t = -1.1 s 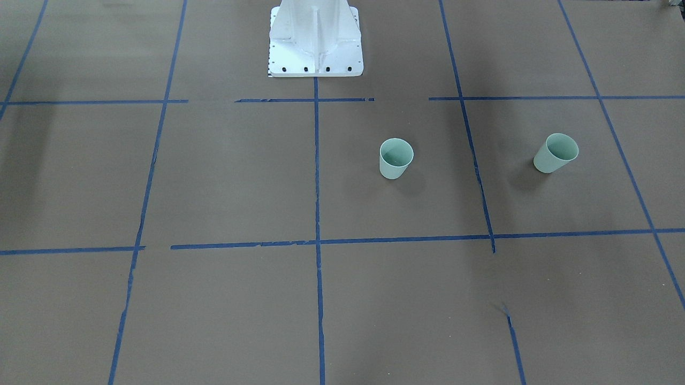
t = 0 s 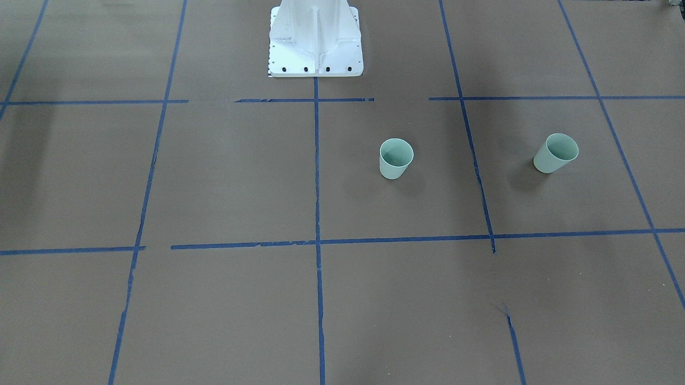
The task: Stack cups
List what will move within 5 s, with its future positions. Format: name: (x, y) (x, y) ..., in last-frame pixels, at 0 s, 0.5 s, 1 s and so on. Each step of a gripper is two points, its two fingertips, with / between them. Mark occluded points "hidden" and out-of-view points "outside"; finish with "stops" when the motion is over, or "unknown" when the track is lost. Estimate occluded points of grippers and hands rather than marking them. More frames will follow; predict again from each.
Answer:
mint green cup: (555, 153) (555, 153) (555, 153) (555, 154) (554, 154) (542, 153) (493, 152) (433, 150) (409, 146) (403, 147) (400, 150)
robot's left gripper: outside (668, 139)/(631, 135) (608, 146)/(576, 148) (589, 147)/(558, 150) (572, 151)/(563, 152) (559, 149)/(558, 150) (507, 161)/(506, 161) (442, 146)/(441, 147) (421, 139)/(420, 139) (415, 137)/(414, 137) (418, 130)/(405, 137)

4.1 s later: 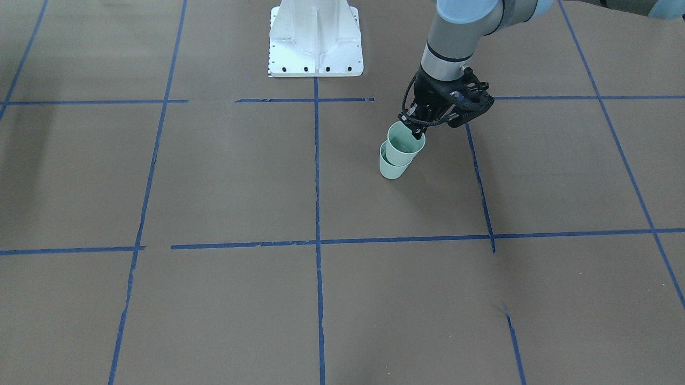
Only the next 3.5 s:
robot's left gripper: (417, 137)/(417, 138) (415, 136)/(413, 137) (422, 127)/(403, 137) (484, 131)/(448, 142) (613, 134)/(570, 133) outside outside outside

